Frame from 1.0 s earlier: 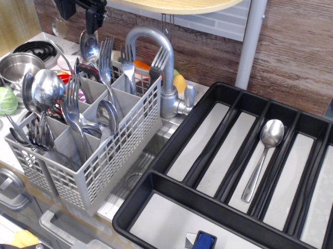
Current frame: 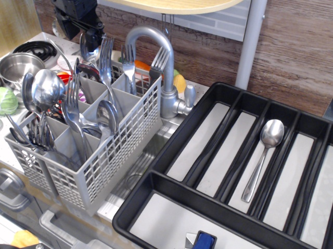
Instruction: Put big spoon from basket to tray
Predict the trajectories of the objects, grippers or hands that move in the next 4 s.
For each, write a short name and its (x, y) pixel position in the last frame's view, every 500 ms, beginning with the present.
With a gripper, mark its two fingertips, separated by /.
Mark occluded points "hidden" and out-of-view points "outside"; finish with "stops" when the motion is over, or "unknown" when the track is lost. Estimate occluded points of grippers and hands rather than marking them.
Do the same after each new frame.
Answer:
big metal spoon: (100, 74) (100, 75) (95, 60) (94, 29) (118, 8) (149, 62) (191, 99) (212, 114) (233, 129)
black robot gripper: (70, 39)/(92, 52) (78, 45)/(86, 49) (76, 24)/(82, 27) outside outside (129, 34)/(138, 36) (162, 61)/(171, 63) (189, 77)/(198, 79) (215, 92)/(224, 95)

